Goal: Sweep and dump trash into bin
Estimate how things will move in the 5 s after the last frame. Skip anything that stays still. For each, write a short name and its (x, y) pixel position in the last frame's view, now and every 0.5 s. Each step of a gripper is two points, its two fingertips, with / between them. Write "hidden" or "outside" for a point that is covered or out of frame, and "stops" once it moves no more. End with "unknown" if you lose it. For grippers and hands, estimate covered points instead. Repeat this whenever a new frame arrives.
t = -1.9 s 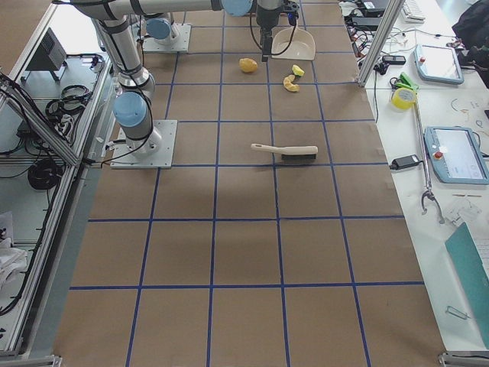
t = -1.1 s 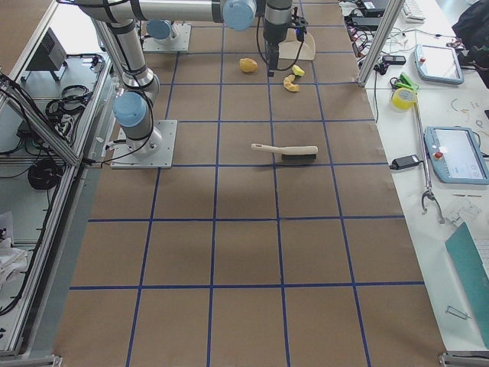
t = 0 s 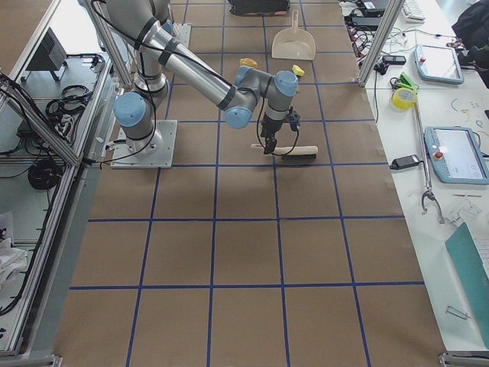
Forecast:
beige hand brush with black bristles: (290, 152) (290, 152) (290, 152) (291, 150) (296, 139) (300, 128) (301, 114) (296, 97) (292, 89) (290, 85) (290, 83)
robot's left gripper: outside outside outside (279, 5)/(295, 6) (286, 11)/(302, 12) (286, 18)/(301, 18) (286, 23)/(302, 23) (286, 25)/(300, 25) (292, 25)/(297, 25) stops
robot's right gripper: (263, 137)/(266, 154) (261, 142)/(263, 158) (261, 144)/(263, 157) (262, 146)/(263, 154) (264, 148)/(264, 153) (271, 138)/(272, 143) (274, 107)/(275, 111) (270, 88)/(270, 91) (266, 81)/(266, 84) stops

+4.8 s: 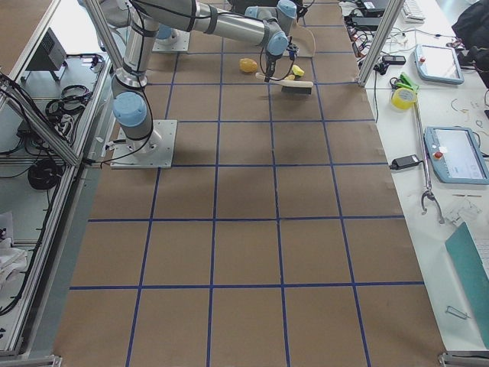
beige hand brush with black bristles: (290, 85) (291, 80) (293, 76) (293, 74) (294, 71) (294, 71) (294, 71) (294, 66) (296, 60) (297, 55) (298, 51)
curved croissant piece: (290, 80) (287, 76) (285, 72) (284, 70) (284, 68) (283, 68) (283, 67) (283, 62) (282, 57) (280, 55) (280, 52)
yellow sponge piece: (298, 70) (295, 68) (293, 66) (292, 64) (291, 62) (290, 61) (290, 61) (289, 56) (286, 51) (285, 48) (285, 47)
robot's right gripper: (267, 79)/(267, 82) (269, 73)/(269, 77) (271, 67)/(271, 70) (271, 65)/(271, 69) (271, 65)/(271, 69) (271, 65)/(271, 69) (271, 65)/(271, 68) (271, 61)/(271, 64) (274, 50)/(273, 54) (275, 43)/(274, 47) (277, 43)/(276, 48)

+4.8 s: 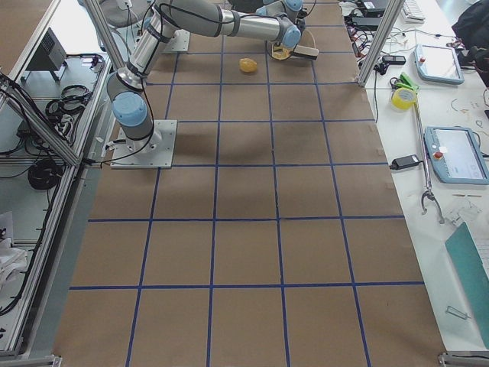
beige hand brush with black bristles: (299, 51) (295, 52) (291, 52) (287, 53) (285, 58) (282, 64) (272, 72) (254, 78) (243, 76) (245, 72) (248, 66)
beige dustpan: (294, 42) (294, 42) (294, 42) (294, 41) (292, 41) (291, 41) (285, 40) (275, 40) (265, 40) (262, 43) (261, 44)
curved croissant piece: (280, 53) (280, 51) (279, 50) (279, 49) (278, 48) (277, 48) (273, 47) (264, 46) (255, 48) (252, 51) (251, 50)
yellow sponge piece: (285, 47) hidden hidden hidden hidden hidden (275, 41) (264, 39) (255, 41) (252, 45) (254, 46)
robot's left gripper: (291, 22)/(297, 22) (292, 22)/(297, 22) (292, 22)/(297, 22) (292, 22)/(297, 22) (292, 22)/(297, 22) (291, 21)/(297, 21) (283, 21)/(288, 21) (271, 20)/(276, 20) (260, 23)/(266, 23) (258, 26)/(263, 25) (258, 26)/(263, 26)
robot's right gripper: (277, 42)/(276, 46) (273, 51)/(272, 55) (266, 50)/(265, 54) (266, 43)/(265, 47) (270, 47)/(269, 51) (266, 57)/(266, 61) (246, 69)/(246, 72) (228, 74)/(228, 77) (217, 68)/(216, 71) (221, 65)/(220, 68) (226, 62)/(225, 65)

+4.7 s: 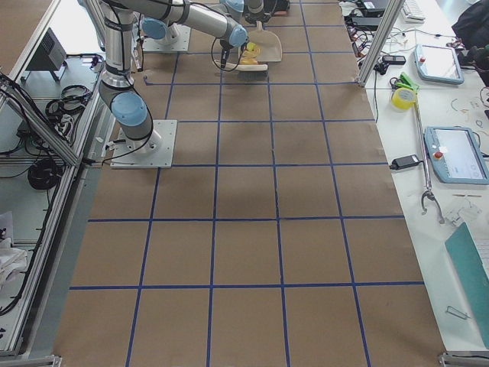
beige hand brush with black bristles: (245, 70) (250, 64) (254, 59) (258, 55) (260, 56) (262, 57) (261, 58) (260, 59) (261, 59) (263, 57) (265, 55)
orange potato-like lump: (248, 63) (251, 56) (254, 50) (257, 45) stops
yellow sponge piece: (251, 47) (257, 46) (262, 45) (266, 44) stops
robot's right gripper: (223, 65)/(222, 68) (228, 59)/(227, 62) (233, 51)/(232, 55) (235, 47)/(234, 51) (238, 47)/(237, 51) (239, 54)/(239, 58) (239, 62)/(240, 65) (237, 59)/(237, 63) (238, 50)/(237, 54) (238, 45)/(237, 49) (241, 52)/(241, 56)

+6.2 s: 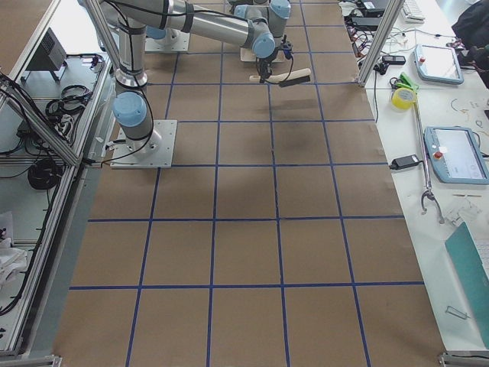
beige hand brush with black bristles: (286, 78) (293, 107) (300, 136) (303, 151) (302, 154) stops
beige dustpan: (261, 44) (272, 37) (283, 30) (291, 20) (296, 9) hidden hidden hidden hidden hidden hidden
orange potato-like lump: hidden hidden (291, 25) (294, 18) (300, 5) hidden hidden hidden hidden hidden hidden
curved croissant piece: hidden hidden (289, 28) (291, 21) (296, 9) hidden hidden hidden hidden hidden hidden
yellow sponge piece: hidden hidden (277, 30) (280, 23) (283, 11) hidden hidden hidden hidden hidden hidden
robot's left gripper: (261, 29)/(267, 29) (268, 32)/(273, 32) (276, 30)/(282, 29) (283, 19)/(289, 17) (284, 7)/(290, 6) outside outside outside outside stops
robot's right gripper: (264, 84)/(265, 88) (273, 114)/(275, 119) (275, 141)/(275, 146) (274, 149)/(275, 154) (273, 151)/(274, 156) (273, 152)/(273, 157) (273, 151)/(274, 158) (278, 145)/(280, 160) (283, 135)/(285, 151) (279, 117)/(280, 133) (273, 88)/(276, 102)

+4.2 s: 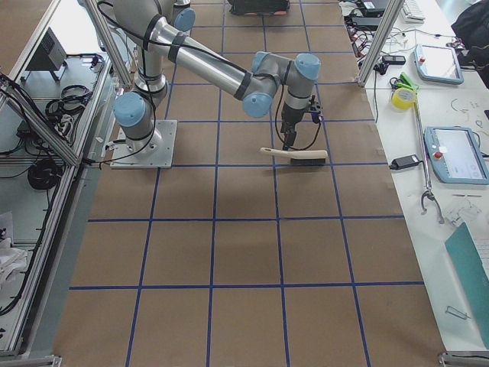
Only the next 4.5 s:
robot's right gripper: (283, 130)/(285, 146) (277, 109)/(278, 124) (272, 79)/(274, 93) (269, 59)/(269, 74) (267, 51)/(267, 65) (266, 50)/(266, 64) (265, 49)/(265, 63) stops

